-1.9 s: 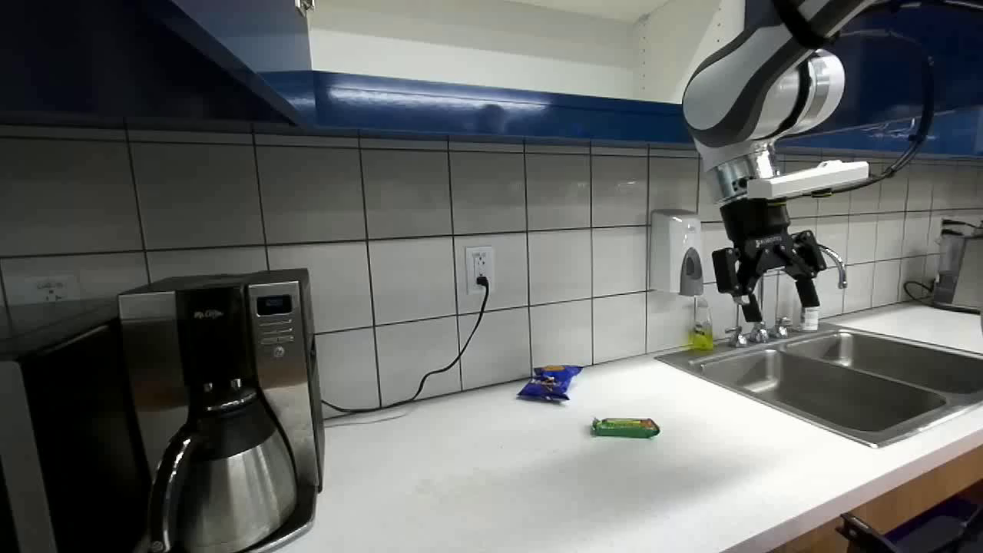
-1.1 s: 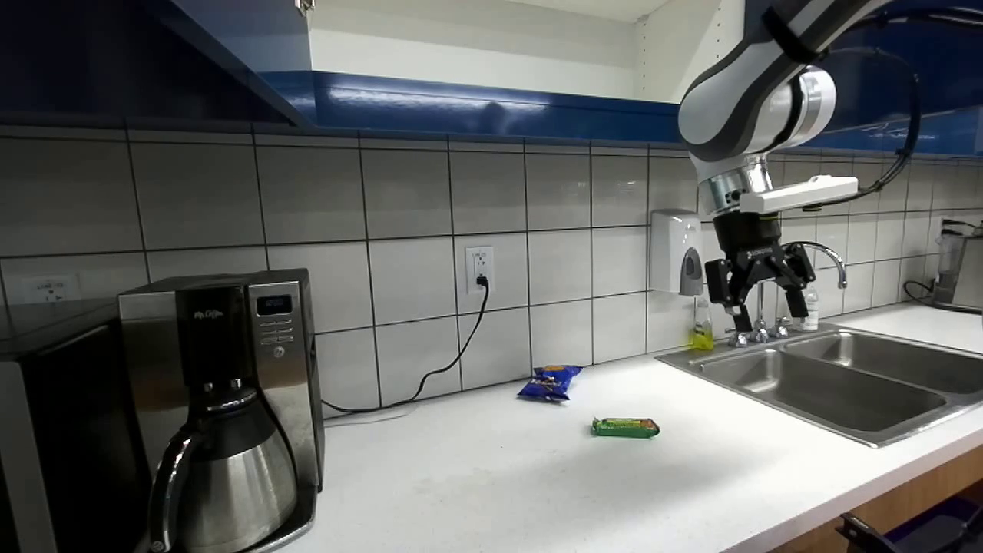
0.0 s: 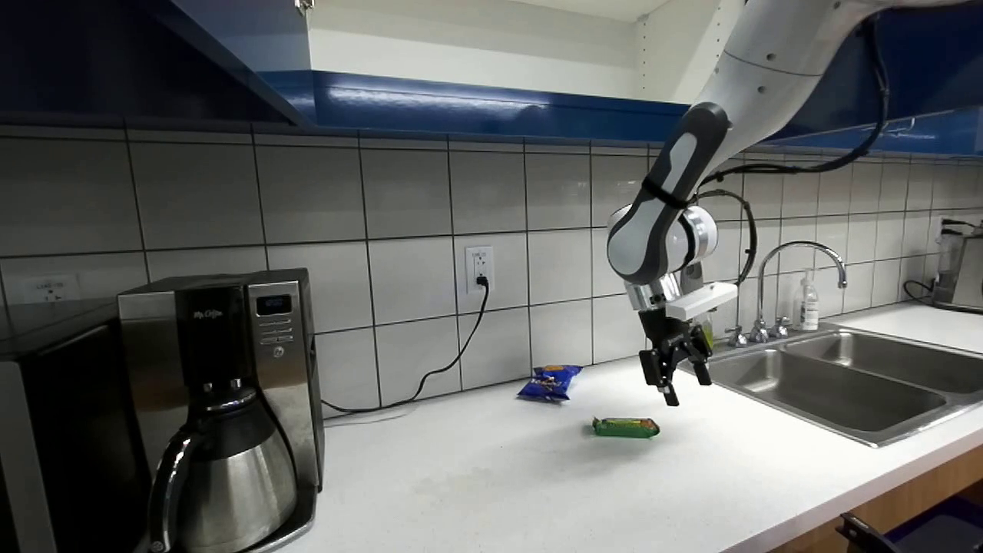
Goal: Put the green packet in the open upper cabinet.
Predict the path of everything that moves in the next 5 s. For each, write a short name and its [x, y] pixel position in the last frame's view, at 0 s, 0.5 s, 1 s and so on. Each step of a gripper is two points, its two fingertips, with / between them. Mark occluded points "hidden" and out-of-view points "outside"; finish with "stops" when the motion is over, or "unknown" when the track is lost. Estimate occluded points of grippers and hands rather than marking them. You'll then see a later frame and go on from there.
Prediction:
green snack packet: [625, 427] [625, 427] [625, 427] [625, 427] [625, 427] [625, 427] [627, 426] [630, 419] [633, 410] [645, 405] [674, 408]
gripper: [706, 386]/[678, 405] [666, 394]/[646, 416] [652, 408]/[634, 430] [635, 410]/[623, 432] [624, 418]/[618, 440] [618, 424]/[615, 441] [619, 424]/[617, 434] [630, 419]/[624, 429] [629, 407]/[616, 414] [640, 398]/[624, 404] [672, 405]/[655, 411]

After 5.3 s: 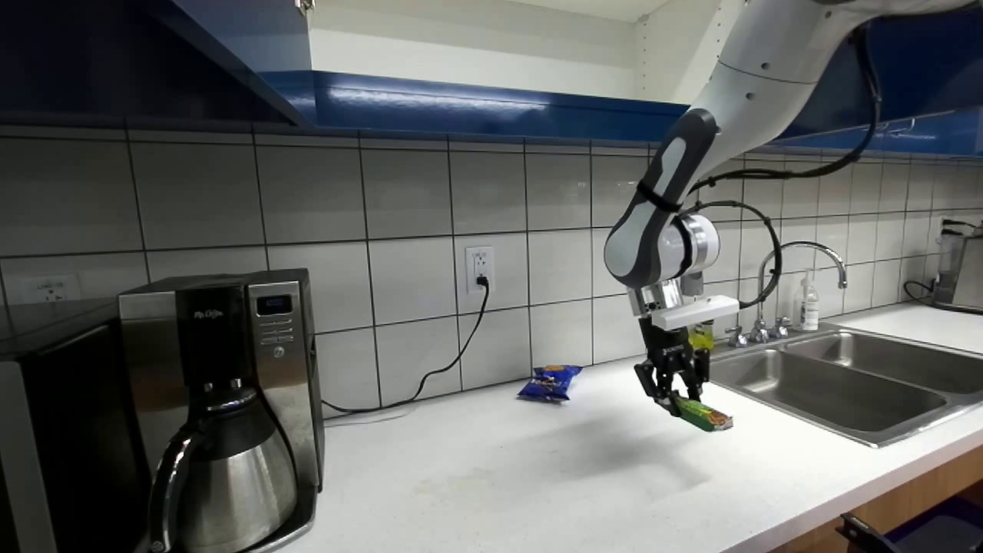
green snack packet: [697, 413] [735, 399] [771, 382] [775, 313] [774, 236] [767, 156] [740, 100] [709, 53] [670, 41] [635, 44] [612, 46]
gripper: [697, 411]/[678, 418] [746, 419]/[726, 427] [769, 386]/[748, 394] [771, 319]/[748, 325] [772, 239]/[748, 242] [767, 160]/[742, 162] [747, 97]/[720, 97] [713, 59]/[686, 58] [675, 48]/[648, 48] [639, 54]/[613, 54] [615, 54]/[591, 52]

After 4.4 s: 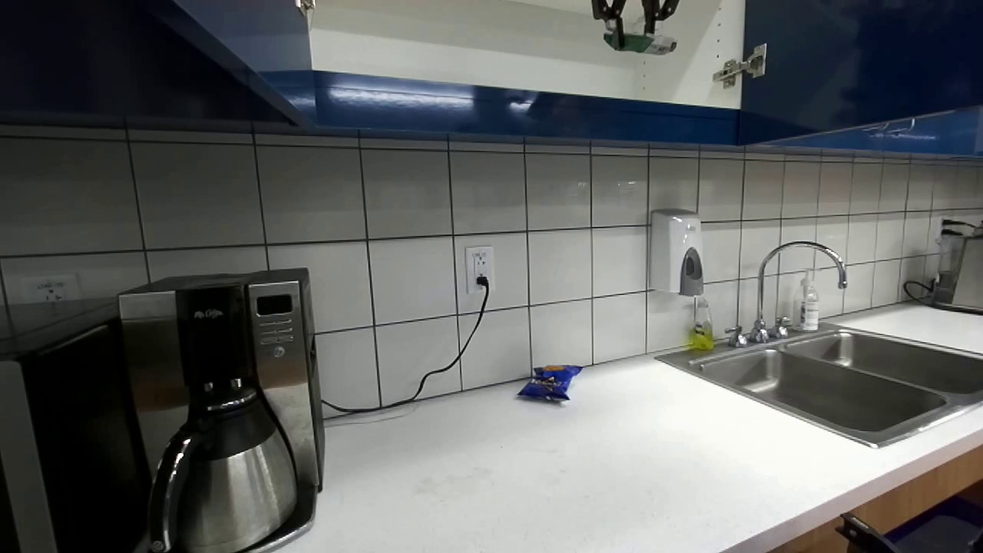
green snack packet: [639, 43] [617, 45] [594, 49] [573, 61] [560, 77] [557, 86] stops
gripper: [645, 52]/[619, 51] [619, 55]/[595, 54] [600, 55]/[577, 53] [577, 64]/[556, 61] [564, 83]/[543, 79] [564, 98]/[536, 94] [573, 100]/[529, 93] [577, 96]/[533, 89] [590, 85]/[546, 78] [601, 72]/[555, 64] [621, 60]/[573, 52]

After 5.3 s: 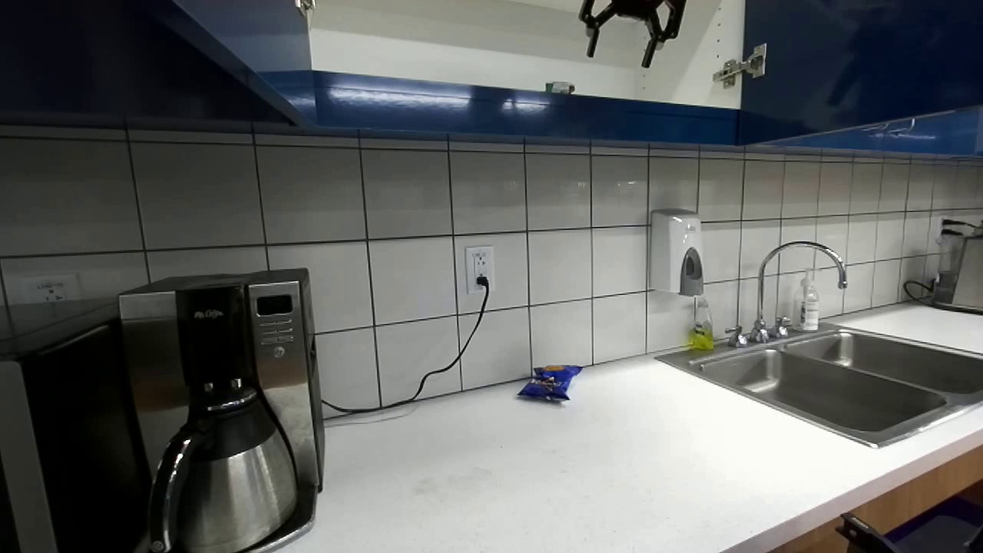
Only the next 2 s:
gripper: [642, 66]/[592, 58] [695, 95]/[641, 90] [725, 148]/[674, 148] [729, 222]/[680, 229] [737, 263]/[689, 274]

